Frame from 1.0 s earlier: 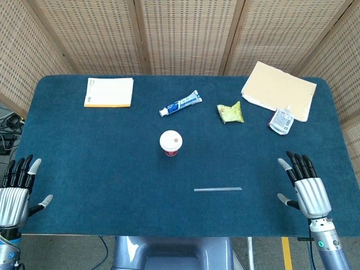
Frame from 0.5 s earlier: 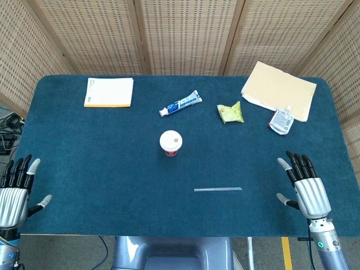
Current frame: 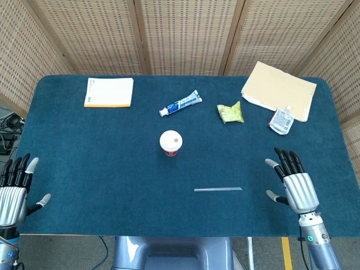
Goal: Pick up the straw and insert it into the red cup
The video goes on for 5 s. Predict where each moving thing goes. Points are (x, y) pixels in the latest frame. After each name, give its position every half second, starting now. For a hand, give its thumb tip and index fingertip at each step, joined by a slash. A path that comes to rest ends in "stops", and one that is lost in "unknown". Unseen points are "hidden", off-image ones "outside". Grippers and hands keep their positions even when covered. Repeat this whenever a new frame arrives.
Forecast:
clear plastic straw: (218, 189) (218, 189) (218, 189) (218, 189) (218, 189) (218, 189) (218, 189) (217, 190) (217, 179) (218, 144) (205, 129)
left robot hand: (49, 195)/(38, 158) (46, 192)/(31, 154) (44, 190)/(29, 153) (45, 190)/(30, 152) (47, 191)/(34, 153) (48, 190)/(35, 152) (48, 190)/(36, 152) (49, 190)/(37, 152) (48, 190)/(35, 152) (49, 189)/(37, 151) (51, 188)/(39, 150)
right robot hand: (267, 191)/(266, 160) (227, 183)/(226, 167) (212, 183)/(212, 173) (206, 188)/(206, 179) (207, 192)/(207, 183) (207, 193)/(208, 186) (206, 193)/(207, 187) (205, 192)/(206, 187) (204, 181)/(205, 177) (208, 142)/(209, 137) (202, 125)/(203, 120)

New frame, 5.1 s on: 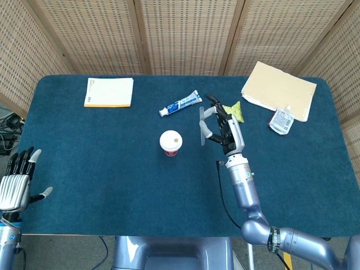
clear plastic straw: (202, 126) (185, 124) (179, 118) (179, 117) (175, 123) (175, 121) (176, 122) (177, 124) (177, 123) (178, 125) (175, 137)
right robot hand: (201, 122)/(202, 117) (183, 119)/(184, 115) (178, 114)/(179, 110) (180, 113)/(180, 109) (175, 118)/(175, 114) (175, 117)/(176, 113) (176, 117)/(177, 114) (177, 118)/(178, 114) (177, 118)/(178, 114) (177, 119)/(178, 115) (172, 124)/(176, 115)

